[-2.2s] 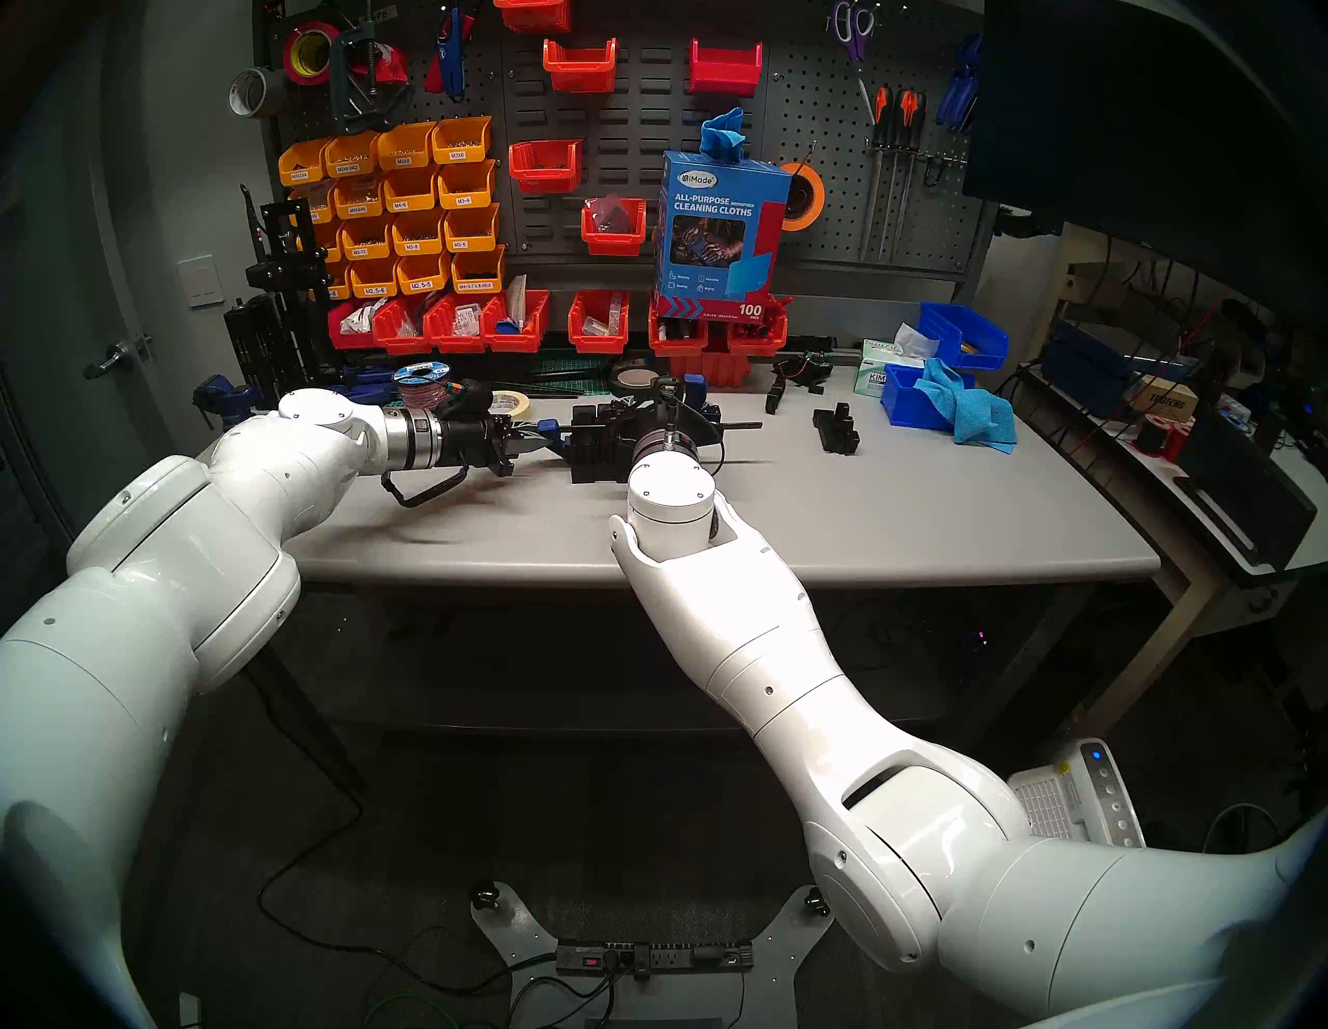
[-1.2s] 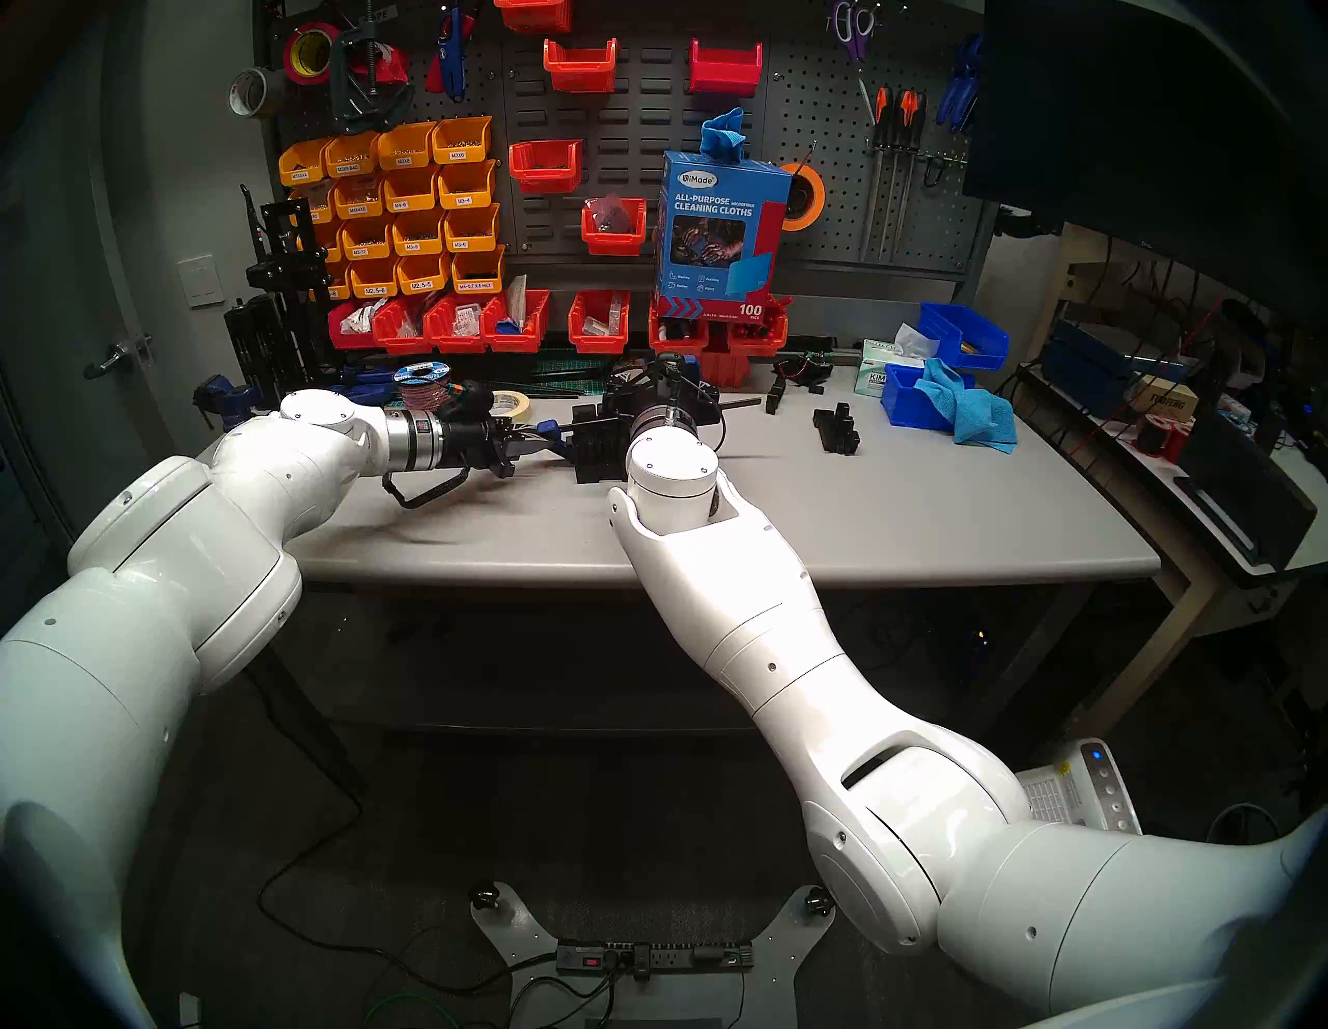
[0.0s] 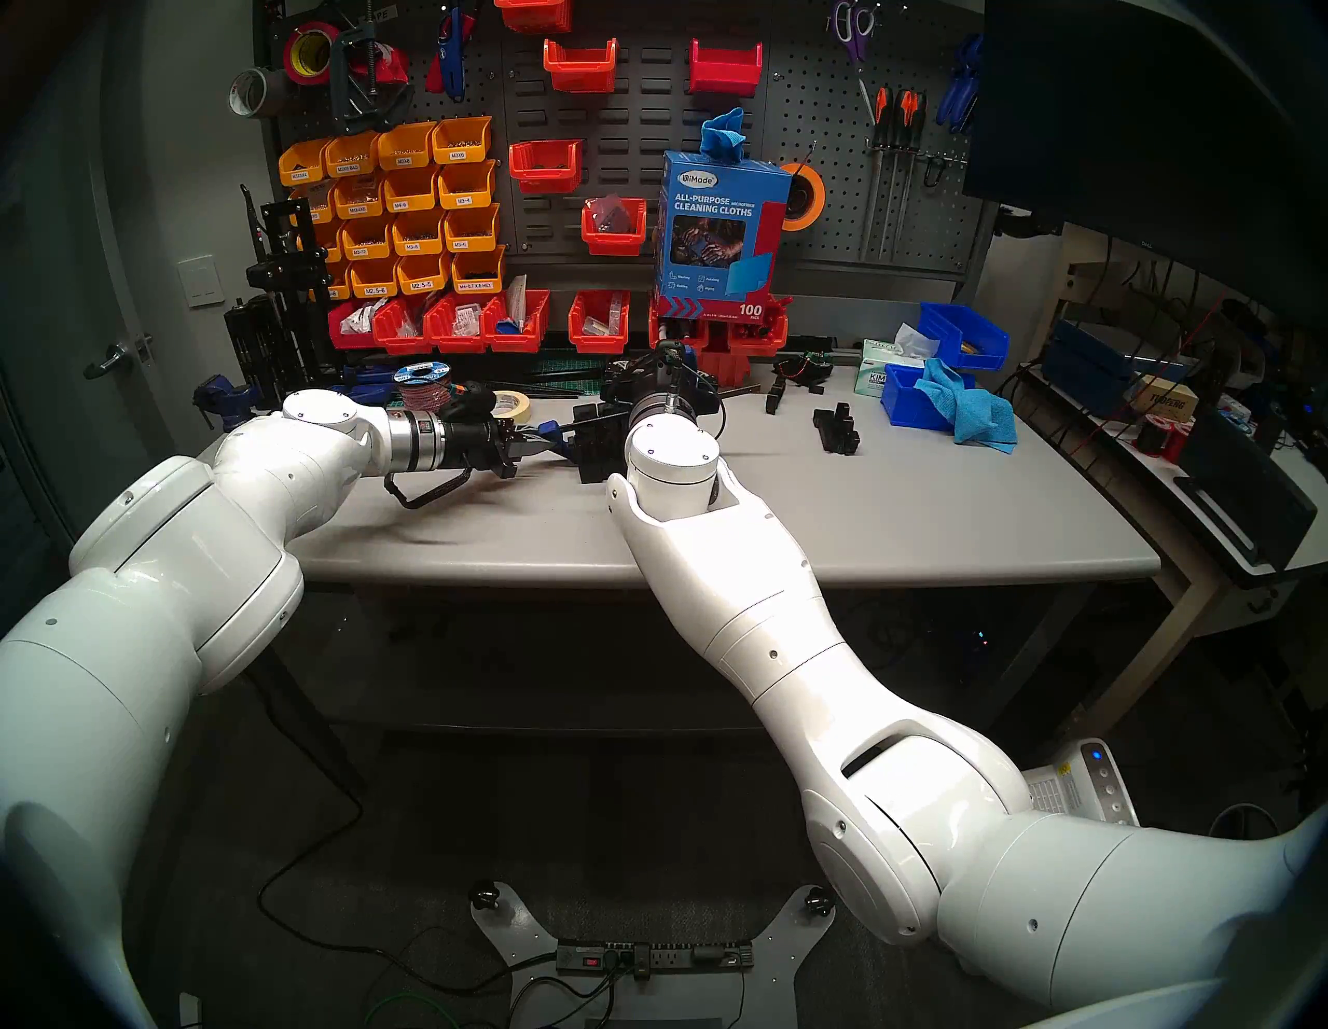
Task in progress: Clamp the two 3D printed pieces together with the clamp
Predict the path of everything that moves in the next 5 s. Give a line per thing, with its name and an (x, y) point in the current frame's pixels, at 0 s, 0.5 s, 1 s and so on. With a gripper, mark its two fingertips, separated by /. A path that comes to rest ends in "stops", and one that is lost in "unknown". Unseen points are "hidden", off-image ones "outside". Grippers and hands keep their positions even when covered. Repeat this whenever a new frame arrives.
robot's right gripper: (686, 380)/(627, 372) (686, 377)/(627, 369) (685, 375)/(627, 367) (685, 374)/(626, 365) (684, 372)/(626, 363) (683, 368)/(624, 359) (681, 362)/(622, 353) (682, 355)/(622, 346) (684, 336)/(623, 328) (683, 325)/(622, 317) (682, 320)/(620, 313)

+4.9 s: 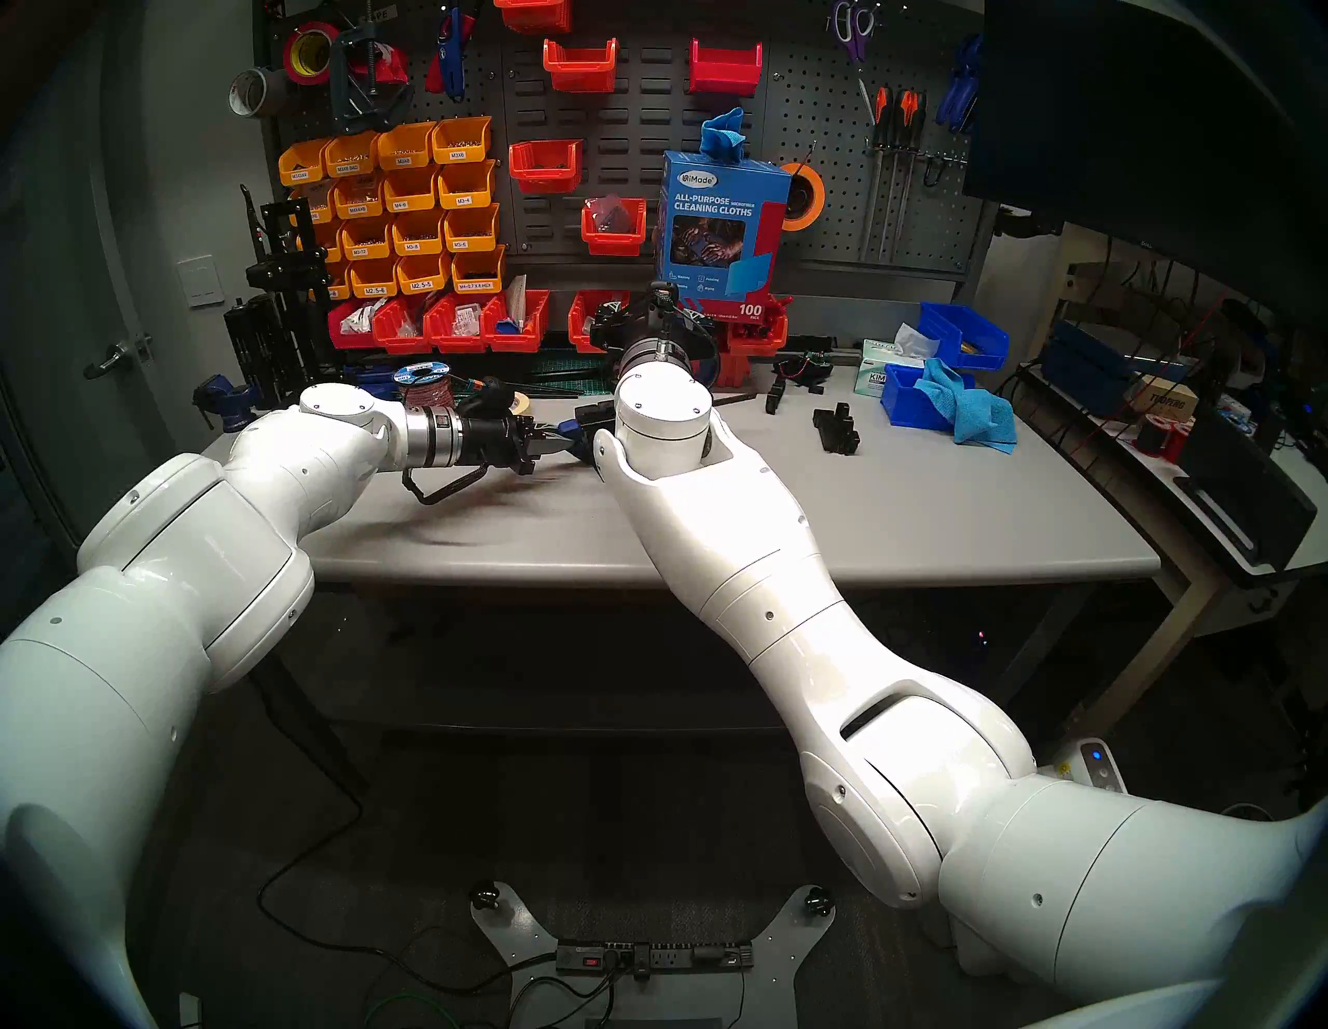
robot's left gripper: (545, 433)/(547, 435) (548, 433)/(550, 436) (550, 434)/(552, 437) (552, 435)/(554, 438) (551, 424)/(571, 455) (554, 425)/(573, 456) (542, 415)/(561, 446) (528, 403)/(547, 434) (511, 395)/(531, 425) (482, 384)/(504, 413) (453, 378)/(479, 405)
robot's right gripper: (682, 321)/(620, 313) (682, 319)/(620, 312) (680, 318)/(617, 312) (677, 319)/(614, 312) (676, 319)/(613, 313) (678, 320)/(614, 313) (704, 316)/(642, 307) (742, 308)/(680, 297) (789, 298)/(727, 285) (846, 291)/(783, 275) (900, 289)/(837, 270)

